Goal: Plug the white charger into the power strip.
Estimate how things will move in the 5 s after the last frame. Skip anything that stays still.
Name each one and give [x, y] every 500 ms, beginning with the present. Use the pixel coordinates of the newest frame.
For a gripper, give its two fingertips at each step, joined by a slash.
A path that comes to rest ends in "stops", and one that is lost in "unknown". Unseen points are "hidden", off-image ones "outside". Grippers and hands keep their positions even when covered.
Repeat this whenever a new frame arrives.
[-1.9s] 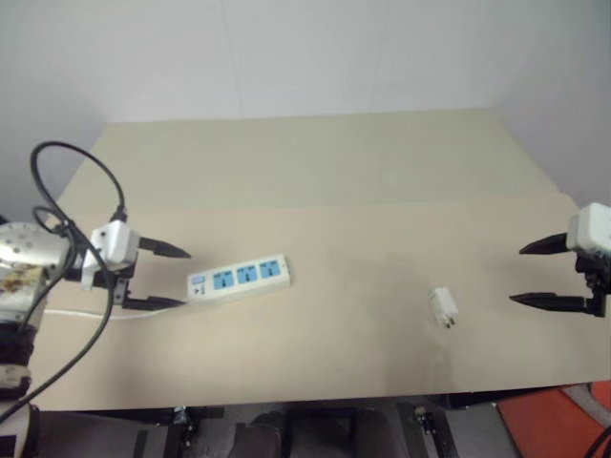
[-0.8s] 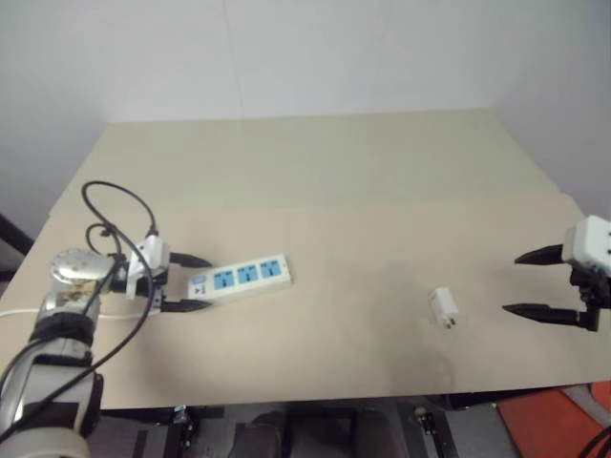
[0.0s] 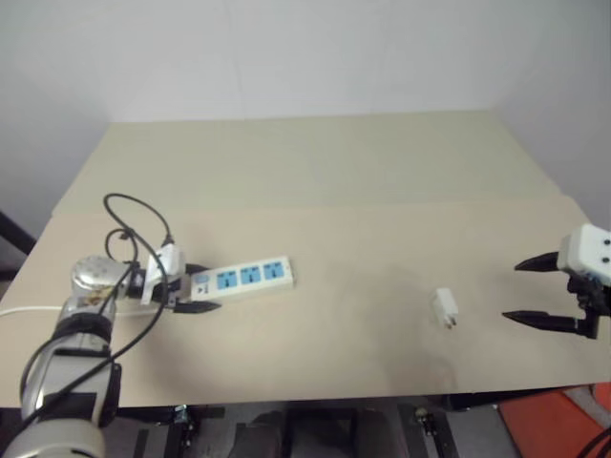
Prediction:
white power strip with blue sockets: [242, 280] [280, 271] [316, 257] [314, 256] [315, 256] [317, 257] stops
left gripper: [215, 271]/[221, 305] [250, 260]/[259, 296] [287, 246]/[294, 279] [290, 239]/[296, 275] [267, 231]/[275, 267] [271, 245]/[276, 280] [281, 246]/[287, 280] [285, 247]/[293, 280] [286, 247]/[294, 281] stops
right gripper: [514, 268]/[501, 314] [506, 265]/[492, 311] [498, 270]/[483, 315] [496, 274]/[482, 319] [497, 273]/[483, 317] [504, 273]/[488, 319] [519, 279]/[501, 327] [528, 288]/[512, 338] [523, 291]/[503, 338] [519, 290]/[500, 337] [515, 289]/[496, 336]

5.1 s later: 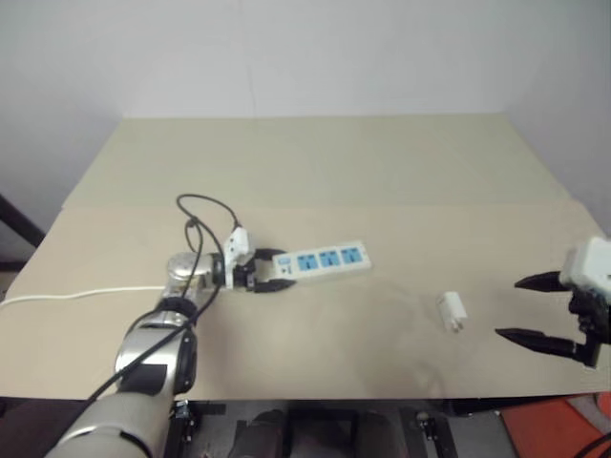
white power strip with blue sockets: [322, 261] [336, 283] [338, 285] [340, 286] [340, 286] [340, 286] [339, 286] [337, 287] [336, 287] [331, 286] [330, 292]
white charger: [453, 310] [456, 312] [456, 312] [456, 312] [456, 312] [456, 312] [453, 312] [445, 304] [425, 264] [385, 232] [354, 222]
left gripper: [290, 253]/[297, 282] [302, 266]/[304, 300] [305, 267]/[305, 302] [306, 268]/[307, 302] [306, 268]/[307, 302] [306, 268]/[307, 302] [305, 268]/[306, 303] [304, 269]/[305, 303] [303, 269]/[304, 303] [299, 268]/[300, 302] [296, 273]/[298, 308]
right gripper: [514, 285]/[495, 330] [489, 272]/[472, 275] [473, 269]/[463, 267] [448, 287]/[438, 286] [443, 297]/[433, 297] [441, 302]/[431, 303] [443, 302]/[435, 303] [439, 293]/[432, 296] [420, 255]/[414, 260] [389, 221]/[382, 231] [359, 212]/[353, 222]

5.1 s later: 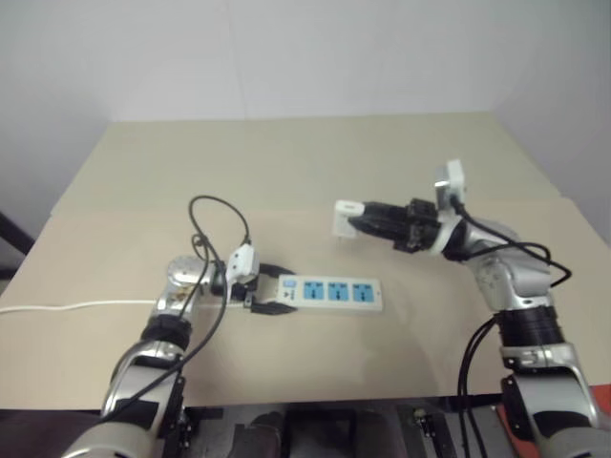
white charger: [347, 220] [330, 243] [309, 259] [308, 267] [307, 271] [310, 273] [311, 274] [311, 276] [310, 276] stops
right gripper: [353, 210]/[347, 220] [337, 232]/[332, 244] [315, 246]/[310, 260] [314, 253]/[309, 268] [313, 257]/[308, 272] [315, 259]/[311, 273] [316, 261]/[312, 275] [316, 262]/[312, 278] [314, 261]/[310, 278] [310, 261]/[306, 280] [310, 263]/[306, 281]

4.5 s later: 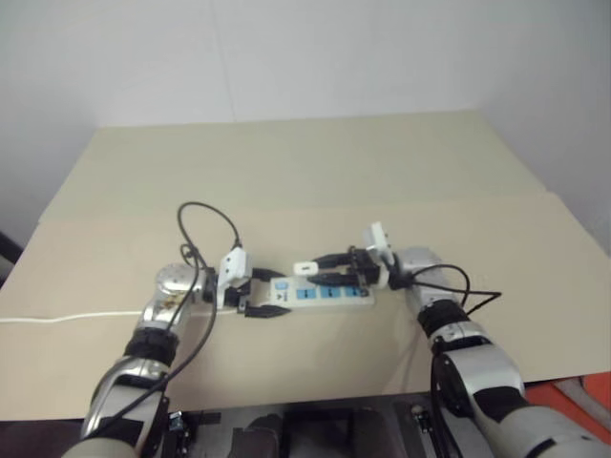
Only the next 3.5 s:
left gripper: [288, 277]/[291, 310] [288, 277]/[291, 311] [287, 278]/[290, 311] [289, 278]/[292, 311] [290, 279]/[294, 313] [275, 272]/[275, 313] [249, 261]/[248, 303] [235, 255]/[231, 298]
right gripper: [310, 261]/[306, 280] [310, 263]/[306, 281] [309, 264]/[305, 281] [312, 264]/[308, 286] [315, 259]/[318, 295] [355, 259]/[359, 298] [402, 258]/[406, 299] [443, 255]/[446, 298]

